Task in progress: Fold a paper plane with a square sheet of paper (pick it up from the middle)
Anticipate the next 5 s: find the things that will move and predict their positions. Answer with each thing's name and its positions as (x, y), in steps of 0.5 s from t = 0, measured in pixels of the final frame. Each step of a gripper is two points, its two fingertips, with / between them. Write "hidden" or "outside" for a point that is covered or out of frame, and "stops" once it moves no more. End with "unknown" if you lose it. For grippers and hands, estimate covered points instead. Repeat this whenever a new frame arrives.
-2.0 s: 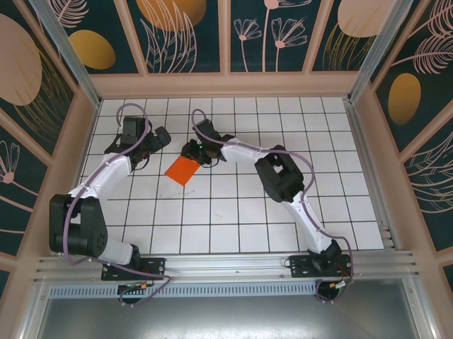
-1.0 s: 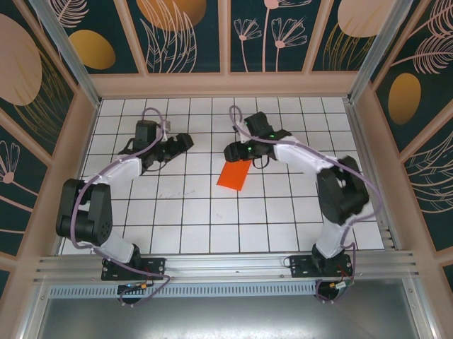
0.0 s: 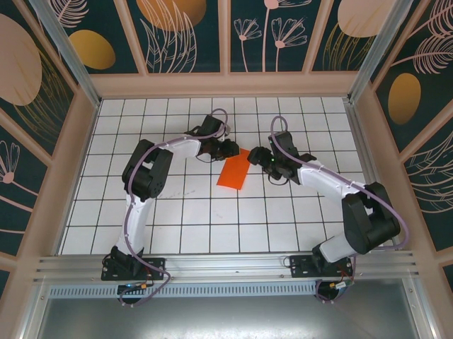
orange paper sheet: (234, 168) (229, 171) (224, 174) (225, 174) (225, 174) (225, 174) stops
robot's left gripper: (233, 155)/(238, 154) (220, 161)/(225, 159) (218, 162)/(222, 160) (217, 162)/(223, 159) (219, 159)/(224, 158) (218, 167)/(221, 166) (219, 167)/(222, 166) (216, 163)/(219, 162) stops
robot's right gripper: (252, 158)/(266, 168) (237, 173)/(249, 183) (227, 184)/(235, 192) (230, 187)/(231, 189) (235, 189)/(236, 189) (233, 186)/(233, 186) (225, 179)/(225, 179) stops

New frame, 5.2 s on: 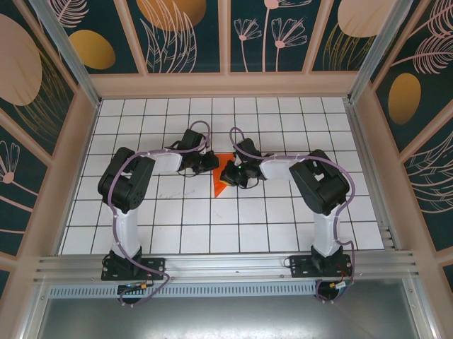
robot's left gripper: (216, 166)/(218, 165) (216, 166)/(218, 166) (211, 161)/(214, 160) (201, 157)/(206, 155) (207, 163)/(207, 163) (217, 170)/(217, 170) (215, 178)/(215, 178) stops
robot's right gripper: (221, 180)/(221, 180) (220, 181)/(221, 181) (217, 179)/(221, 181) (214, 177)/(221, 181) (221, 181)/(221, 181) (221, 181)/(221, 181) (221, 181)/(221, 181) (224, 176)/(224, 176) (227, 178)/(227, 178) (239, 176)/(239, 176) (229, 174)/(229, 174)

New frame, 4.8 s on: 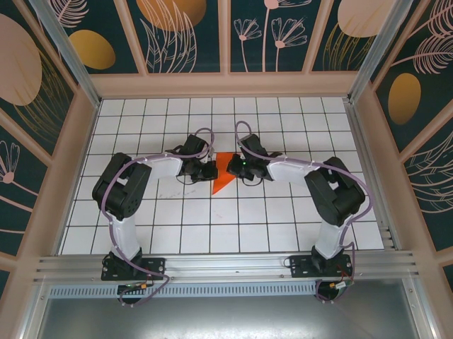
robot's left gripper: (215, 176)/(216, 176) (215, 176)/(215, 176) (215, 176)/(216, 176) (216, 176)/(216, 175) (218, 176)/(219, 175) (221, 183)/(222, 183) (220, 186)/(221, 186) (218, 187)/(220, 187) stops

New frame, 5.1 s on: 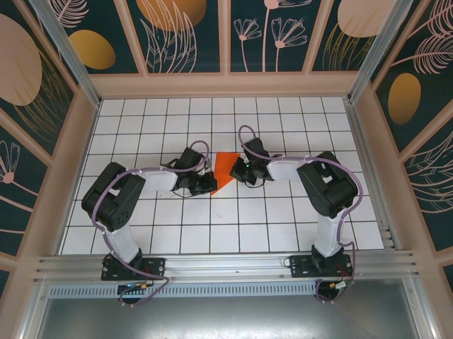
robot's left gripper: (216, 189)/(217, 189) (216, 189)/(217, 189) (216, 189)/(217, 189) (216, 189)/(217, 188) (216, 188)/(216, 188) (216, 188)/(216, 188) (215, 190)/(215, 190) (213, 185)/(214, 185) (222, 170)/(224, 169) (216, 171)/(219, 170) (215, 171)/(219, 170)
robot's right gripper: (232, 175)/(233, 175) (225, 178)/(225, 178) (223, 182)/(223, 182) (221, 184)/(221, 184) (243, 170)/(244, 171) (229, 174)/(230, 174) (229, 178)/(229, 178) (229, 176)/(229, 176) (241, 160)/(248, 167) (237, 166)/(245, 173) (228, 167)/(235, 173)

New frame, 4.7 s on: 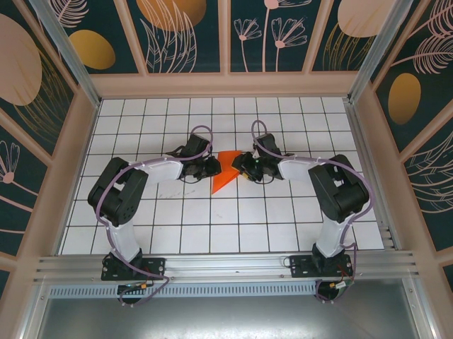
orange paper sheet: (226, 168) (226, 168) (226, 168) (234, 155) (241, 155) (240, 166) (239, 170) stops
robot's left gripper: (216, 171)/(219, 170) (215, 171)/(219, 170) (214, 171)/(218, 170) (202, 154)/(213, 151) (194, 149)/(214, 147) (205, 159)/(221, 165) (212, 164)/(226, 174) (220, 175)/(230, 185) (226, 175)/(232, 183) (229, 178)/(232, 181) (231, 178)/(233, 180)
robot's right gripper: (233, 166)/(241, 172) (226, 167)/(232, 172) (226, 171)/(229, 173) (234, 158)/(234, 158) (240, 154)/(240, 155) (238, 164)/(239, 165) (241, 174)/(241, 174) (239, 173)/(239, 174) (237, 173)/(238, 174) (237, 168)/(242, 175) (247, 155)/(255, 165)

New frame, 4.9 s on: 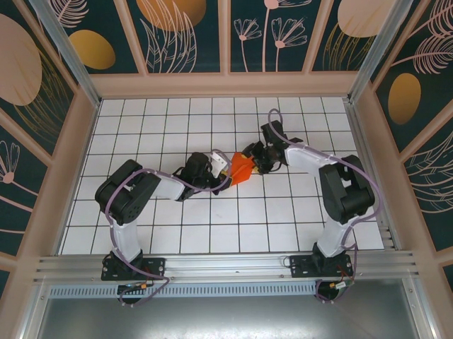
robot's right gripper: (244, 157)/(253, 167) (247, 164)/(255, 171) (243, 169)/(249, 173) (240, 170)/(245, 173) stops

